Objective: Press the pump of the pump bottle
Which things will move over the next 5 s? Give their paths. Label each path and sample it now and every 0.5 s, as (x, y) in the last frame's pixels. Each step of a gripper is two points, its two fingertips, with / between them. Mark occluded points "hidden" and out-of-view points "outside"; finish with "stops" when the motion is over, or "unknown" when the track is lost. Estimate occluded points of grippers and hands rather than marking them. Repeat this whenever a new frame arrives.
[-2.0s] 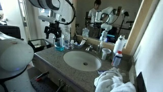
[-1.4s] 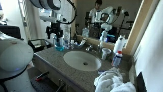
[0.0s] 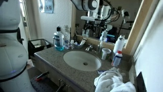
gripper: (92, 36)/(86, 34) (100, 37)/(93, 35) (101, 38)/(95, 36) (104, 38)/(98, 36) (104, 39)/(101, 38) (103, 39)/(103, 39) (103, 40)/(103, 40) stops

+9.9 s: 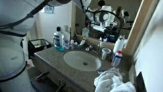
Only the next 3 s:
gripper: (103, 41)/(103, 41) (103, 41)/(103, 41) (103, 41)/(103, 41) (103, 41)/(103, 41) (103, 41)/(103, 41) (103, 40)/(103, 40) (103, 36)/(103, 36)

